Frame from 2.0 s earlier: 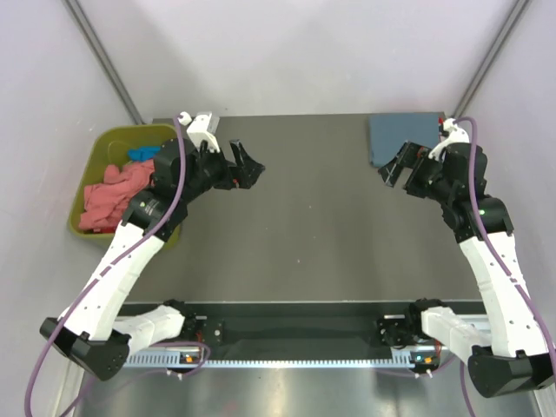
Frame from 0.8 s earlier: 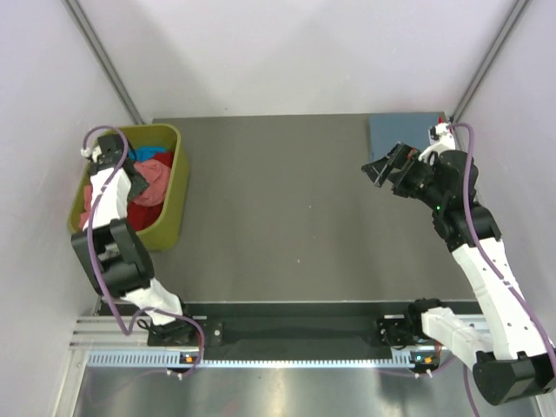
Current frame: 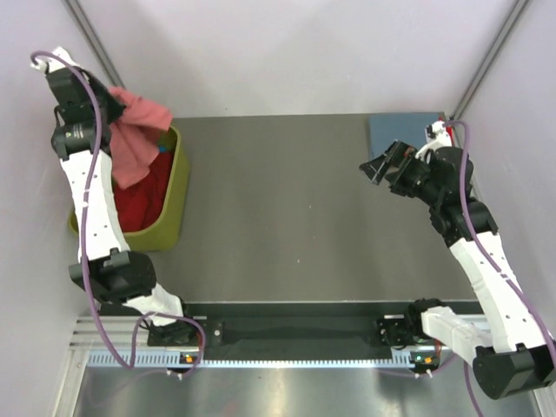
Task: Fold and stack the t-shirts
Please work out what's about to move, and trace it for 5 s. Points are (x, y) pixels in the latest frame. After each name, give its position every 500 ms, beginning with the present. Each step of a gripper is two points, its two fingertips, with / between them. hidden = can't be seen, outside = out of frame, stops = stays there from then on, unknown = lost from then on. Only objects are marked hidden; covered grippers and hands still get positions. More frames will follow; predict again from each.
salmon pink t-shirt: (134, 136) (220, 107) (287, 183) (297, 195) (297, 195) (297, 195) (293, 166) (347, 185) (343, 210) stops
robot's left gripper: (116, 101)/(116, 101) (234, 55)/(234, 55) (263, 213)/(277, 211) (228, 231)/(242, 225) (234, 237)/(244, 232) (248, 229)/(248, 229) (235, 129)/(235, 129) (224, 150)/(224, 150) (231, 225)/(231, 225) (232, 228)/(232, 228) (231, 219)/(231, 219)
robot's right gripper: (361, 166)/(386, 175) (366, 158)/(391, 169) (358, 192)/(382, 203) (326, 219)/(345, 225) (324, 211)/(341, 216) (328, 207)/(343, 213) (352, 169)/(352, 169) (401, 182)/(402, 183) (388, 209)/(398, 217) (413, 190)/(422, 198) (425, 202)/(431, 207)

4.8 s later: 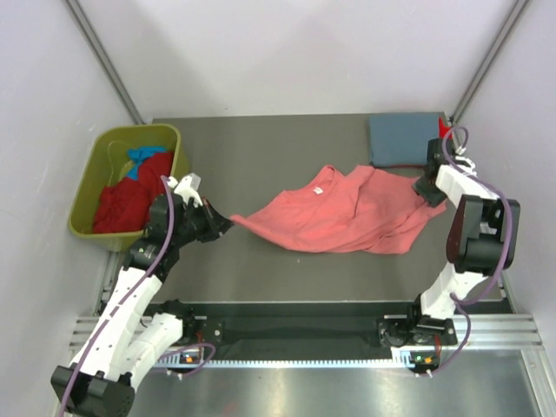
salmon pink t-shirt: (345, 212) (351, 205) (325, 168) (325, 193) (328, 208) (328, 208) (328, 209) (328, 209) (348, 192) (348, 197) (331, 231)
robot's left gripper: (233, 223)/(233, 223) (221, 190)/(221, 190) (199, 101)/(199, 101) (216, 226)/(216, 226) (220, 238)/(220, 238) (222, 241)/(222, 241) (222, 243)/(222, 243) (223, 243)/(223, 243) (208, 224)/(208, 224) (176, 168)/(176, 168) (91, 197)/(91, 197)
robot's right gripper: (422, 196)/(431, 204) (434, 195)/(434, 195) (443, 107)/(443, 107) (438, 222)/(444, 229) (372, 175)/(382, 180) (310, 147)/(320, 150) (306, 157)/(316, 160) (311, 162)/(311, 162) (347, 136)/(347, 136) (506, 131)/(506, 131) outside

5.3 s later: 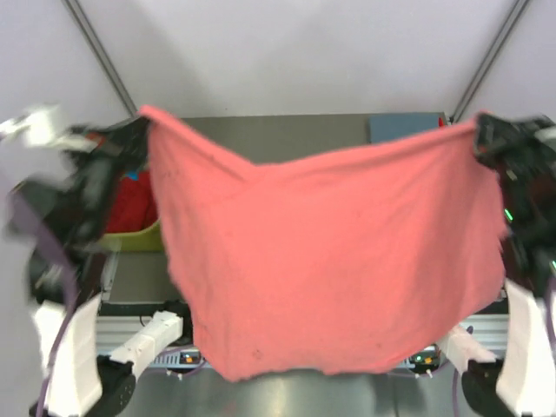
salmon pink t-shirt: (326, 250) (319, 165) (317, 54) (310, 120) (352, 145) (328, 157) (319, 194) (340, 112) (345, 84) (331, 157) (326, 191)
robot's left gripper: (148, 111)/(148, 111) (176, 31)/(176, 31) (158, 21)/(158, 21) (139, 15)/(139, 15) (170, 27)/(170, 27) (114, 66)/(114, 66) (140, 60)/(140, 60) (195, 41)/(195, 41) (190, 65)/(190, 65) (206, 200)/(206, 200) (220, 236)/(220, 236)
robot's right gripper: (485, 113)/(485, 113) (453, 19)/(453, 19) (508, 29)/(508, 29) (497, 71)/(497, 71) (519, 48)/(519, 48) outside (532, 119)/(532, 119) (479, 50)/(479, 50) (497, 61)/(497, 61) (446, 199)/(446, 199) (450, 248)/(450, 248)

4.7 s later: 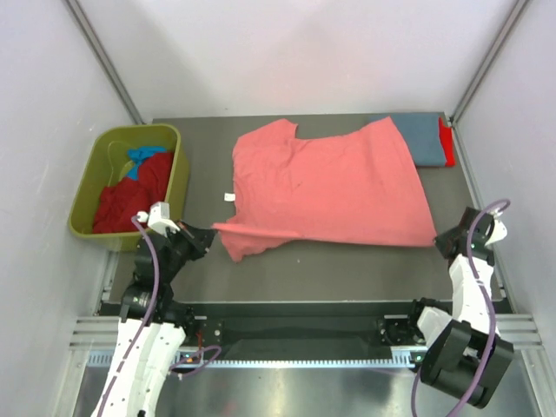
salmon pink t-shirt: (325, 189) (327, 193) (329, 197) (330, 199) (330, 197) (330, 198) (330, 201) (329, 202) (328, 202) (329, 203) (333, 208)
robot's left gripper: (216, 229)/(216, 229) (220, 239)/(220, 239) (231, 243)/(231, 243) (246, 240)/(246, 240) (245, 224)/(245, 224) (267, 267)/(267, 267) (255, 280)/(255, 280) (254, 290)/(254, 290) stops
robot's right gripper: (442, 244)/(442, 244) (450, 250)/(450, 250) (450, 251)/(450, 251) (454, 245)/(455, 246) (454, 242)/(458, 247) (451, 238)/(460, 252) (445, 232)/(452, 246) (442, 239)/(449, 250) (443, 239)/(449, 249) (444, 254)/(445, 255) (464, 252)/(464, 252)

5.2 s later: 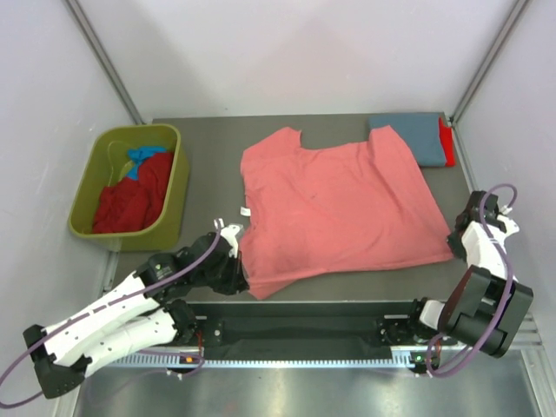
salmon pink t-shirt: (334, 210) (330, 212) (332, 213) (333, 215) (333, 217) (332, 214) (332, 209) (331, 201) stops
robot's left gripper: (248, 287)/(248, 287) (232, 289)/(232, 289) (241, 286)/(241, 286) (249, 291)/(249, 291) (262, 283)/(262, 283) (255, 255)/(255, 255) (244, 244)/(244, 244) (238, 225)/(238, 225) (236, 216)/(236, 216) stops
robot's right gripper: (458, 256)/(458, 256) (446, 270)/(446, 270) (446, 267)/(446, 267) (462, 264)/(462, 264) (453, 261)/(453, 261) (453, 259)/(453, 259) (451, 247)/(451, 247) (446, 220)/(446, 220) (431, 204)/(431, 204) (426, 204)/(426, 204) (424, 197)/(424, 197)

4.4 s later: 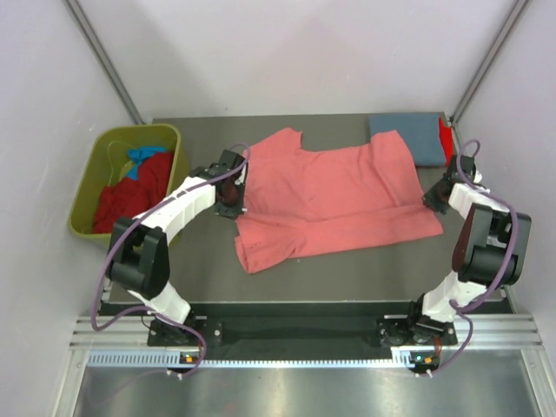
robot's left gripper: (235, 218)/(235, 218) (236, 217)/(236, 217) (238, 213)/(238, 213) (246, 192)/(246, 192) (262, 181)/(262, 181) (267, 177)/(267, 177) (254, 167)/(258, 168) (238, 227)/(250, 227) (230, 245)/(242, 244) (237, 245)/(237, 245) (235, 243)/(235, 243)
robot's right gripper: (426, 205)/(426, 205) (423, 197)/(423, 197) (423, 196)/(426, 199) (429, 193)/(435, 198) (423, 200)/(428, 205) (418, 207)/(422, 212) (416, 210)/(419, 213) (415, 214)/(420, 219) (419, 212)/(425, 218) (437, 222)/(444, 230) (438, 229)/(439, 230)

